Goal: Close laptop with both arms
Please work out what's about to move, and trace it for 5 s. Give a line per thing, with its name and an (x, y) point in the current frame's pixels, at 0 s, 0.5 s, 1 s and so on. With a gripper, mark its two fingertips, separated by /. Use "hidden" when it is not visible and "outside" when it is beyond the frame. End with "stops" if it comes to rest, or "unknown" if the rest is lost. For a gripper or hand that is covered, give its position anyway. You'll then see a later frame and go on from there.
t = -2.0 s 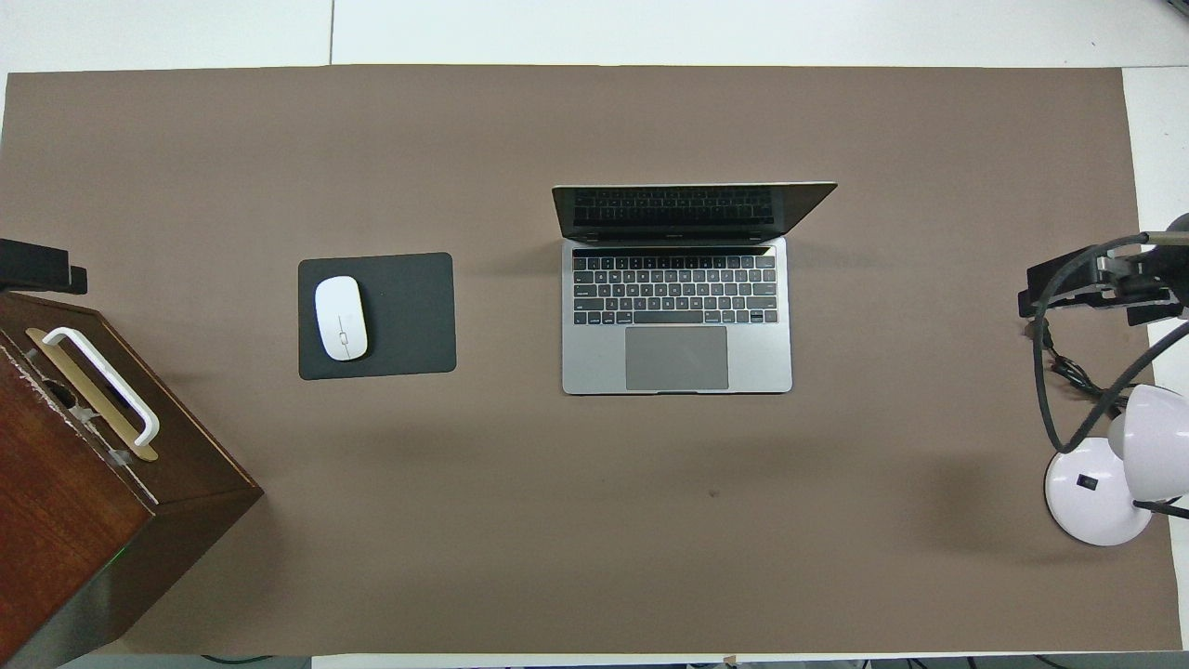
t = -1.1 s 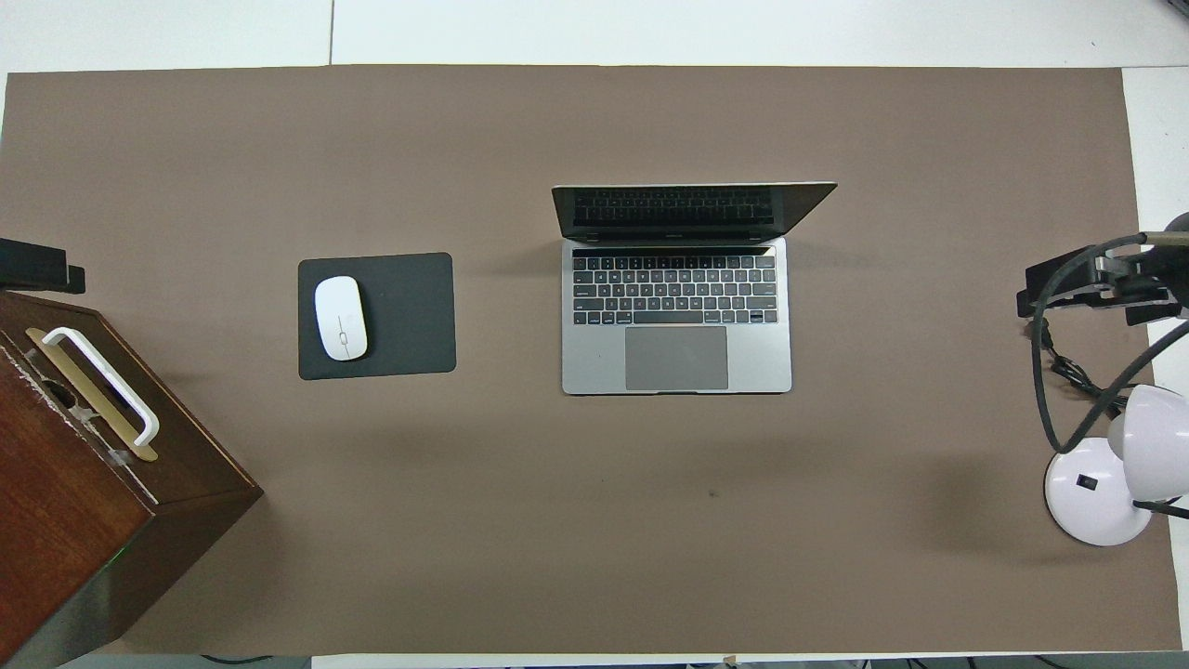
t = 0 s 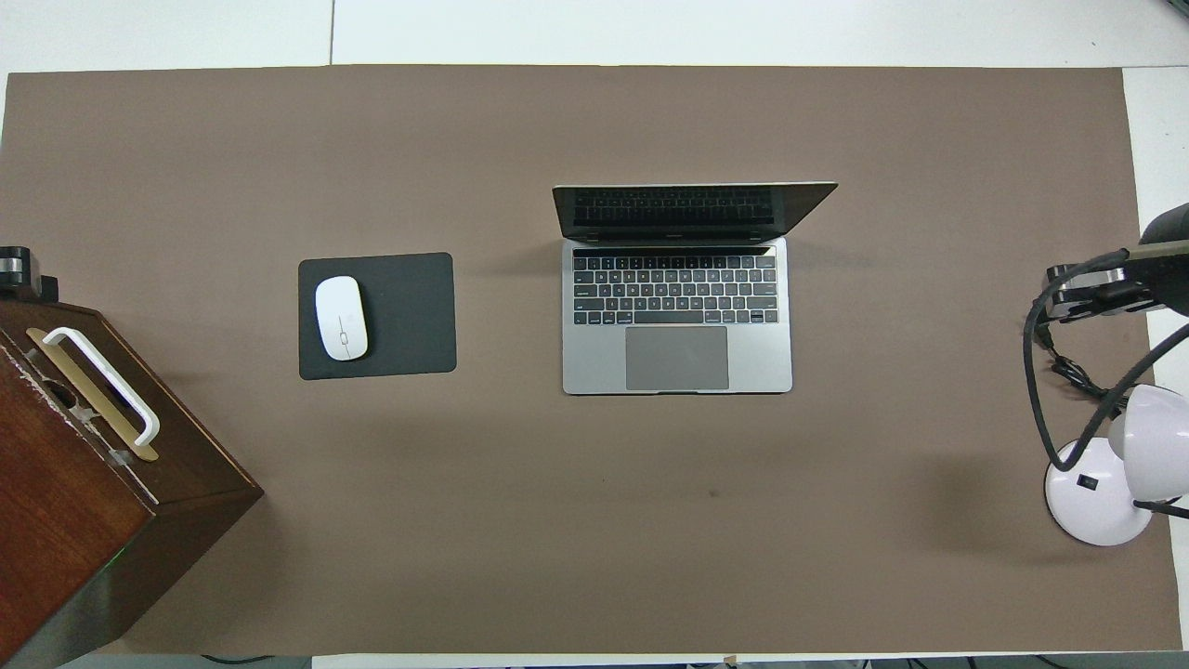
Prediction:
robot's left gripper: (37, 282)/(36, 282) (35, 267)/(34, 268) (60, 231)/(59, 231) (171, 215)/(170, 215) (290, 260)/(289, 260) (397, 295)/(396, 295) (490, 327)/(489, 327) (537, 342)/(536, 342) (557, 350)/(557, 350) (575, 354)/(575, 354) (581, 359)/(580, 359)
robot's right gripper: (1044, 311)/(1043, 311) (1023, 297)/(1022, 297) (1002, 239)/(1001, 239) (947, 180)/(946, 180) (855, 130)/(854, 130) (759, 109)/(758, 109) (740, 126)/(739, 126) (718, 163)/(718, 163) (716, 165)/(716, 165) (715, 181)/(714, 181) (713, 181)/(712, 181)

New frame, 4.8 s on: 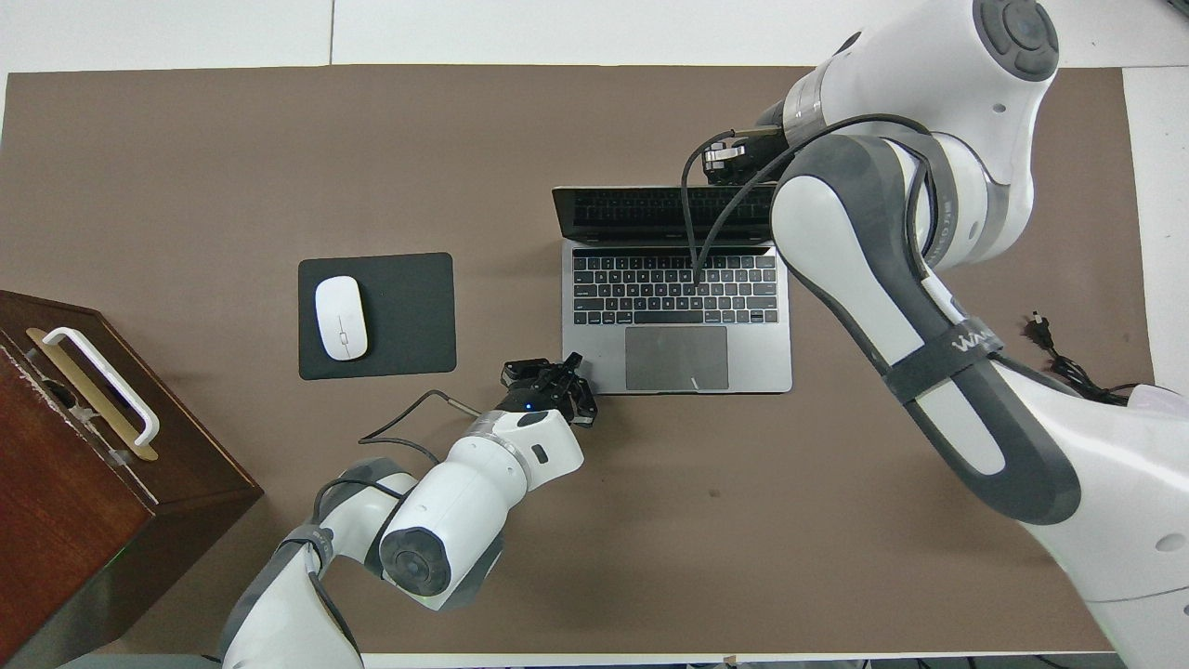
silver laptop: (682, 288) (682, 292) (680, 303) (679, 314) stops
robot's right gripper: (714, 181)/(713, 181) (711, 183)/(711, 183) (708, 210)/(708, 210) (711, 241)/(710, 241) (718, 276)/(717, 276) (727, 297)/(726, 297) (727, 316)/(727, 317) (730, 328)/(729, 328) (731, 336)/(731, 336) stops

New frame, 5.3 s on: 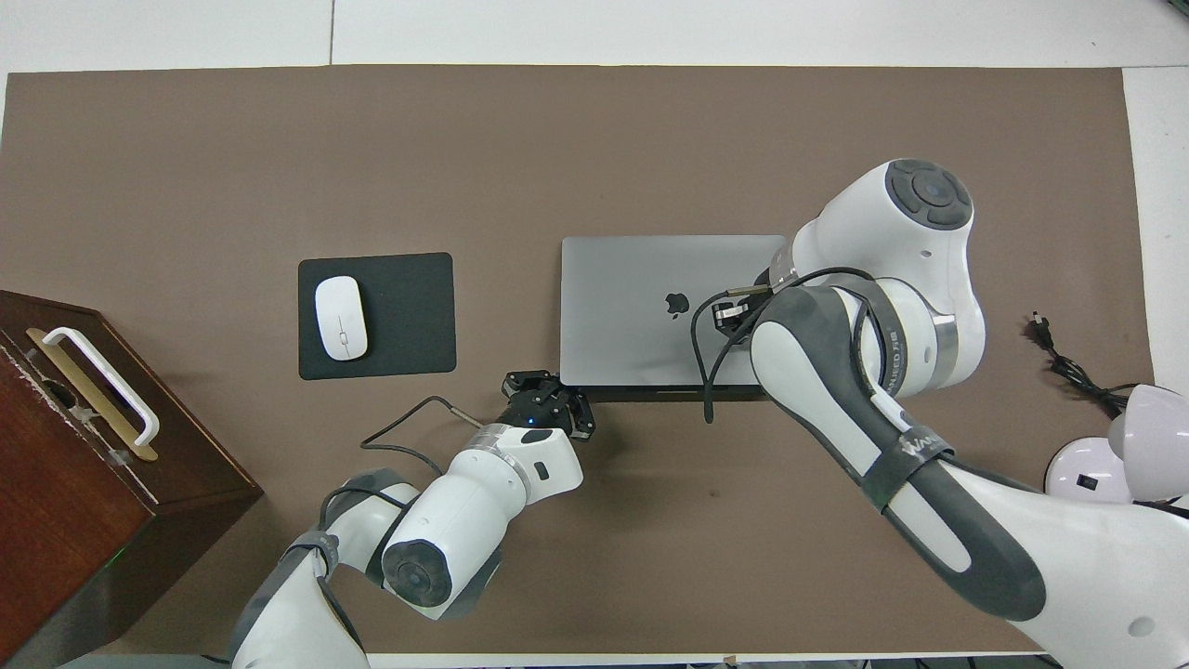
robot's left gripper: (577, 368)/(577, 368) (576, 367)/(575, 367) (558, 363)/(558, 363) (535, 390)/(535, 389) (470, 426)/(469, 425) (360, 397)/(347, 394) (247, 370)/(166, 369) (134, 358)/(38, 357) (82, 331)/outside (124, 313)/(27, 316) (136, 303)/(39, 308)
robot's right gripper: (734, 335)/(733, 335) (761, 323)/(760, 323) (835, 312)/(834, 312) (923, 335)/(863, 340) (969, 340)/(879, 347) (1010, 315)/(917, 320) (1019, 318)/(925, 324) (1040, 319)/(945, 323) (1050, 310)/(953, 314) stops

